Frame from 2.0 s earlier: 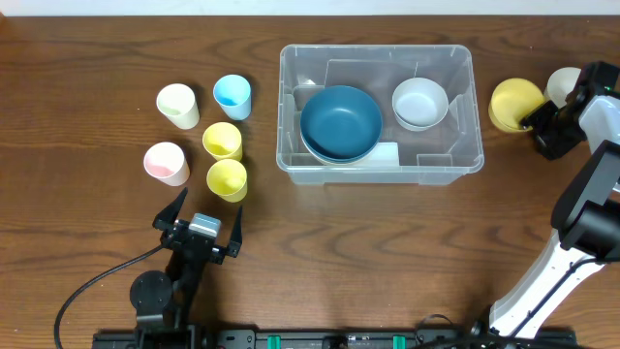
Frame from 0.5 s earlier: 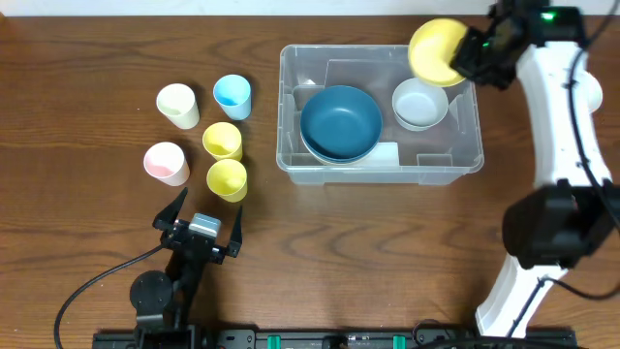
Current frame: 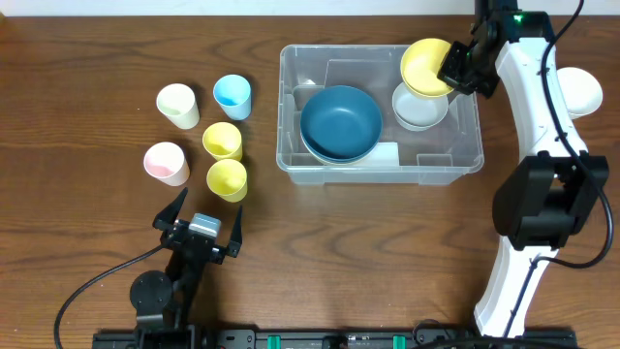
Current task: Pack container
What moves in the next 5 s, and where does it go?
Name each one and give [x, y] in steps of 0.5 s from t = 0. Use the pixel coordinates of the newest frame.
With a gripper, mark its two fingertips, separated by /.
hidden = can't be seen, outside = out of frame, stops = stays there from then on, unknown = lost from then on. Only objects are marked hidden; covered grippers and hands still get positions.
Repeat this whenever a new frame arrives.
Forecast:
small yellow bowl: [428, 68] [426, 91] [425, 101] stops
small white bowl: [573, 93] [573, 93] [573, 93] [573, 93] [573, 93] [572, 94] [570, 101] [564, 118] [545, 93] [484, 54] [444, 53]
robot's right gripper: [451, 86]/[451, 86] [431, 89]/[457, 104] [436, 48]/[468, 70] [575, 65]/[607, 105] [601, 102]/outside [581, 109]/[601, 144] [577, 124]/[591, 147] [581, 148]/[581, 148] [585, 100]/[585, 100] [524, 42]/[524, 42] [459, 71]/[459, 71]

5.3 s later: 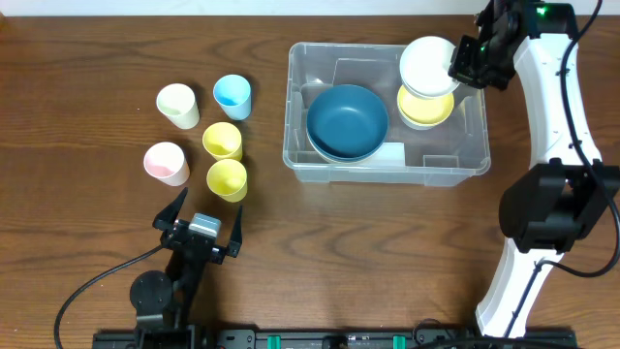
small white bowl: [429, 67] [430, 73] [429, 93] [429, 100] stops
robot's left gripper: [192, 186]/[243, 206] [192, 186]/[243, 206] [192, 186]/[243, 206] [192, 186]/[243, 206] [192, 186]/[243, 206] [192, 186]/[243, 206] [192, 186]/[243, 206] [192, 186]/[243, 206] [226, 194]/[269, 226] [237, 160]/[275, 197] [192, 184]/[242, 183]
robot's right gripper: [456, 79]/[456, 79] [457, 83]/[458, 84] [441, 86]/[465, 96] [429, 75]/[461, 89] [509, 46]/[559, 82] [563, 120]/[604, 164] [556, 161]/[590, 205] stops

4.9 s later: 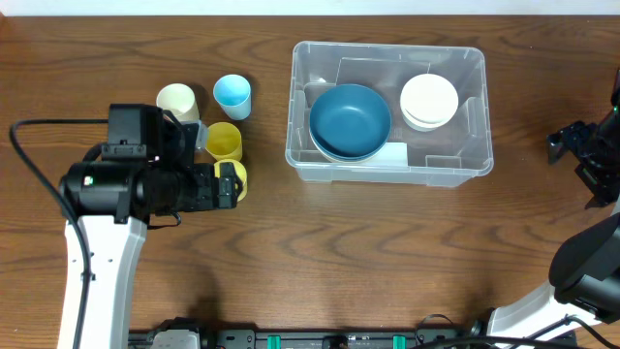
yellow cup: [228, 180] [228, 180] [228, 180] [228, 180] [228, 180] [228, 183] [228, 193] [224, 190] [236, 175] [309, 104] [320, 106]
robot's left gripper: [198, 182]/[247, 182] [188, 183]/[237, 177] [190, 189]/[236, 175] [194, 192]/[237, 175] [193, 199]/[235, 181] [196, 208]/[238, 192] [215, 200]/[219, 199] [216, 201]/[216, 201] [232, 167]/[233, 167] [304, 89]/[305, 89] [317, 108]/[318, 108]

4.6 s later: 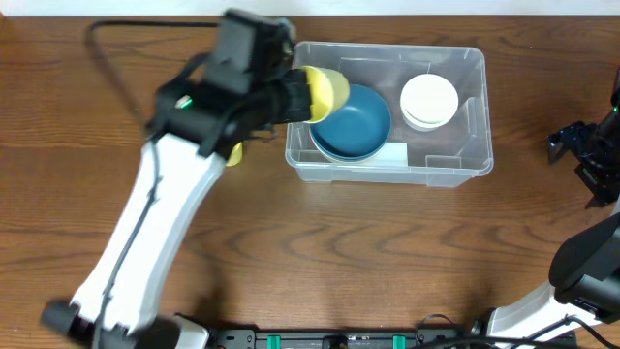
yellow cup: [319, 94] [321, 108] [320, 121] [325, 130] [324, 133] [324, 133] [325, 131] [327, 127] [330, 113] [329, 107] [334, 82]
robot's left gripper: [312, 89]/[313, 89] [315, 109]/[317, 109] [314, 124]/[315, 124] [320, 134]/[321, 134] [318, 136]/[319, 136] [322, 134]/[323, 134] [321, 133]/[322, 133] [321, 133]/[321, 133] [327, 113]/[328, 113] [321, 104]/[322, 104] [331, 79]/[332, 79]

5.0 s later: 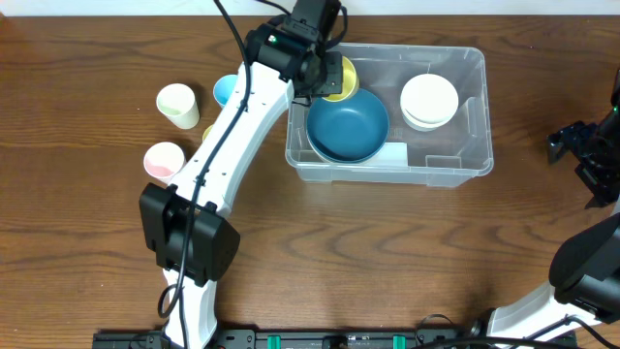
large dark blue bowl: [348, 124] [348, 124] [348, 124] [348, 117] [349, 105] stops
yellow cup: [335, 79] [349, 104] [345, 102] [345, 98] [339, 84] [333, 86] [316, 96] [318, 109] [323, 123] [317, 130] [311, 138]
robot's left gripper: [331, 78]/[333, 78] [342, 102]/[343, 102] [339, 100]/[339, 101] [339, 94]/[340, 94] [336, 77]/[337, 77] [334, 80]/[335, 80] [316, 76]/[317, 76] [314, 106]/[315, 106] [314, 124]/[316, 124] [302, 127]/[303, 127] [300, 135]/[301, 135]

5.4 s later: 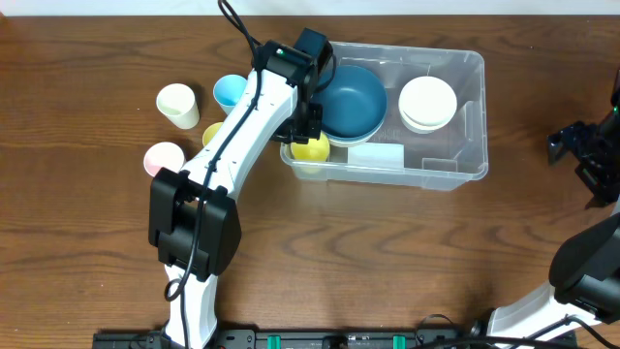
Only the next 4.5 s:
yellow cup: [223, 143] [223, 143] [223, 143] [223, 143] [223, 143] [223, 144] [226, 147] [229, 149] [239, 138] [255, 117]
robot's left gripper: [298, 135]/[304, 136] [297, 132]/[306, 133] [230, 95]/[247, 93] [213, 139]/[228, 135] [216, 137]/[229, 131] [208, 140]/[221, 132] [210, 150]/[222, 143] [217, 157]/[220, 155] [231, 145]/[232, 145] [238, 106]/[239, 105]

